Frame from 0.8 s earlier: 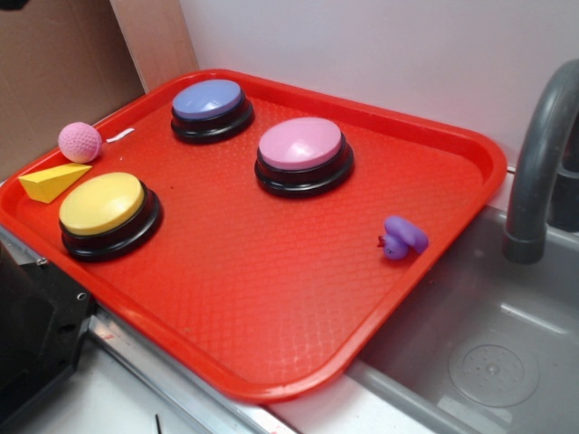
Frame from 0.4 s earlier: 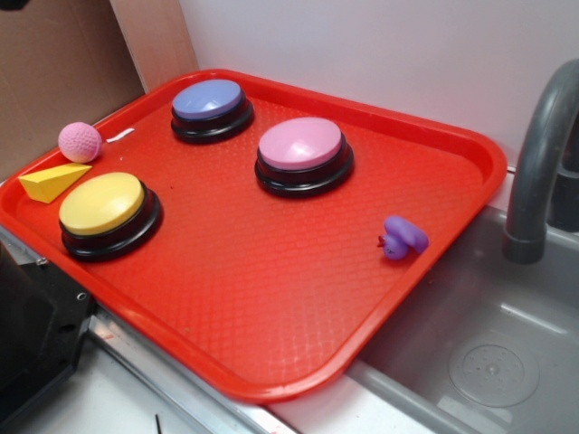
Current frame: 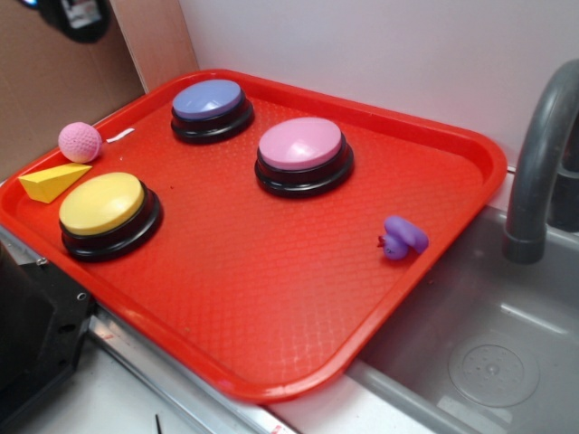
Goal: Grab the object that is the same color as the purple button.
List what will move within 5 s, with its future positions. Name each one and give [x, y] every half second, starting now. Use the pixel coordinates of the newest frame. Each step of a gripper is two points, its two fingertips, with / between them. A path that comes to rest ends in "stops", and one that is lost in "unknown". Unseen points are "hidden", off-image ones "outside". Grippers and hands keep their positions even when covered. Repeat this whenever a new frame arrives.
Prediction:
purple rubber duck: [404, 238] [404, 238] [404, 238] [404, 238] [404, 238] [404, 238] [404, 238] [404, 238] [402, 241] [374, 213] hidden
robot's right gripper: outside/[119, 25] [235, 29]/[244, 85] [307, 82]/[296, 132] [313, 98]/[299, 146] [324, 103]/[307, 155] [373, 141]/[346, 200] [401, 181]/[369, 237] [437, 208]/[401, 263] [443, 239]/[414, 280] [413, 216]/[399, 246] [282, 108]/[287, 135]

